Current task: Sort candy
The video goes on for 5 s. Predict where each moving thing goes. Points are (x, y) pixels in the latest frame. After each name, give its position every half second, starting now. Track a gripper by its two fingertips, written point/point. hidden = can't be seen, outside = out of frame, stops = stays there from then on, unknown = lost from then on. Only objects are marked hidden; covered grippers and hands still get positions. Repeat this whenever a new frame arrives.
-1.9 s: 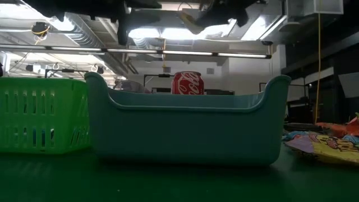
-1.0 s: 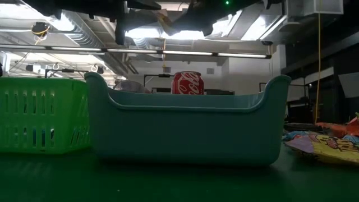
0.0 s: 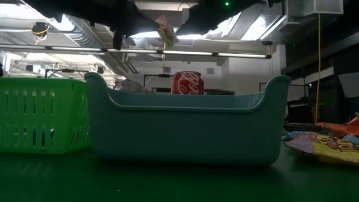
pink and yellow candy packet: (166, 30) (146, 73) (138, 83) hidden hidden hidden hidden hidden hidden hidden hidden
small yellow candy packet: hidden hidden hidden hidden hidden hidden hidden (274, 109) (235, 83) (196, 57) (175, 47)
orange candy packet: (335, 129) (335, 129) (335, 129) (335, 129) (335, 129) (334, 129) (326, 130) stops
robot's left gripper: (158, 27)/(158, 27) (139, 75)/(139, 75) (131, 81)/(131, 81) (127, 83)/(130, 83) (127, 83)/(131, 83) (128, 83)/(131, 83) (128, 83)/(132, 83) (143, 71)/(146, 68) (155, 47)/(157, 42) (156, 43)/(158, 37) (156, 42)/(158, 37)
robot's right gripper: (177, 30)/(180, 28) (225, 56)/(227, 54) (245, 68)/(246, 66) (258, 78)/(257, 77) (282, 113)/(278, 112) (294, 134)/(290, 133) (290, 134)/(289, 134) (254, 98)/(254, 98) (216, 53)/(216, 53) (188, 36)/(188, 36) (169, 34)/(169, 34)

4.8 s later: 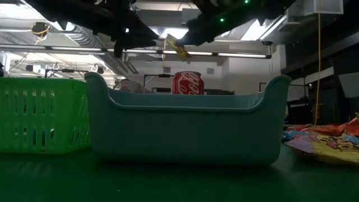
small yellow candy packet: (178, 47) (172, 47) (167, 47) (165, 49) (165, 52) hidden hidden hidden hidden hidden hidden
red wrapped candy: (297, 128) (297, 128) (297, 128) (297, 128) (297, 128) (297, 128) (297, 128) (297, 128) (297, 128) (297, 128) (284, 118)
robot's left gripper: (156, 43)/(158, 38) (157, 40)/(159, 35) (156, 40)/(158, 35) (158, 41)/(160, 36) (159, 45)/(160, 44) (152, 60)/(152, 60) (132, 86)/(132, 86) (128, 86)/(132, 86) stops
robot's right gripper: (178, 38)/(178, 38) (163, 37)/(163, 37) (166, 38)/(166, 38) (163, 36)/(163, 36) (163, 37)/(163, 37) (173, 39)/(178, 38) (211, 62)/(213, 61) (261, 88)/(262, 87) (292, 113)/(293, 111) (292, 128)/(295, 127) (297, 130)/(298, 129)

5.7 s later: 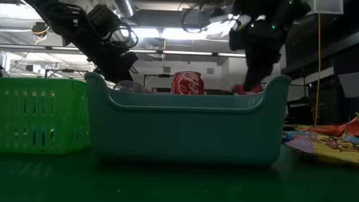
red wrapped candy: (247, 90) (238, 71) (229, 52) (217, 35) hidden hidden hidden hidden hidden hidden hidden
gold wrapped candy: (303, 129) (303, 129) (303, 129) (303, 129) (303, 129) (303, 129) (303, 129) (303, 129) (303, 129) (303, 129) (298, 122)
robot's right gripper: (247, 87)/(247, 88) (228, 58)/(227, 61) (227, 39)/(225, 42) (213, 28)/(210, 35) (213, 42)/(208, 53) (237, 65)/(233, 72) (274, 99)/(273, 99) (307, 121)/(307, 120) (304, 131)/(305, 130) (305, 132)/(305, 131) (298, 121)/(298, 121)

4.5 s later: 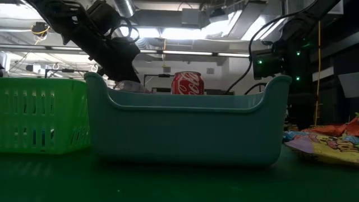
gold wrapped candy: (303, 129) (298, 122) (251, 82) (229, 56) (221, 55) (215, 66) hidden hidden hidden hidden hidden
orange candy packet: (326, 130) (326, 130) (326, 130) (326, 130) (326, 130) (326, 130) (326, 130) (326, 130) (326, 130) (326, 131) (314, 116)
robot's left gripper: (135, 84)/(139, 83) (135, 84)/(139, 83) (145, 76)/(148, 73) (156, 55)/(156, 49) (153, 41)/(152, 33) (150, 36)/(148, 28) (150, 38)/(148, 30) (150, 38)/(148, 30) stops
robot's right gripper: (305, 132)/(305, 131) (298, 121)/(298, 121) (250, 79)/(250, 81) (230, 46)/(228, 49) (220, 50)/(217, 54) (214, 56)/(210, 62) (256, 55)/(249, 67) (315, 82)/(304, 84) (326, 130)/(318, 128) (322, 133)/(318, 131) (325, 120)/(321, 120)

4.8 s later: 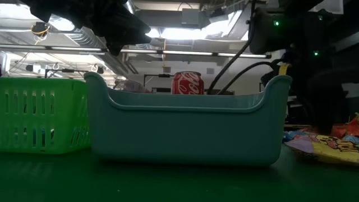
orange candy packet: (326, 131) (295, 92) (227, 40) (192, 6) hidden hidden hidden hidden (174, 0) (171, 1) (129, 53)
robot's left gripper: (150, 39)/(149, 32) (151, 39)/(149, 32) (156, 24)/(154, 18) (156, 5)/(152, 3) outside outside outside outside outside outside (126, 44)/(126, 44)
robot's right gripper: (327, 131)/(323, 130) (311, 97)/(308, 97) (224, 37)/(224, 43) outside/(181, 1) outside outside outside outside outside outside (241, 39)/(238, 57)

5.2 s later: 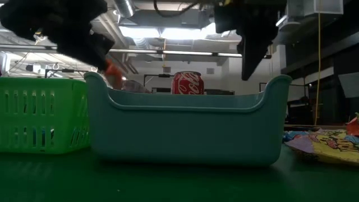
dark brown chocolate bar: hidden hidden hidden hidden hidden hidden hidden (258, 74) (234, 23) (231, 11) hidden
robot's left gripper: (110, 68)/(110, 68) (103, 85)/(101, 85) (105, 85)/(101, 83) (106, 84)/(102, 83) (107, 84)/(104, 83) (107, 84)/(104, 83) (108, 83)/(104, 82) (111, 80)/(107, 78) stops
robot's right gripper: (248, 67)/(246, 74) (282, 103)/(276, 103) (299, 125)/(291, 124) (304, 138)/(295, 137) (304, 138)/(295, 137) (299, 138)/(297, 138) (287, 120)/(285, 121) (269, 78)/(266, 81) (233, 10)/(228, 17) outside/(225, 3) outside/(221, 10)

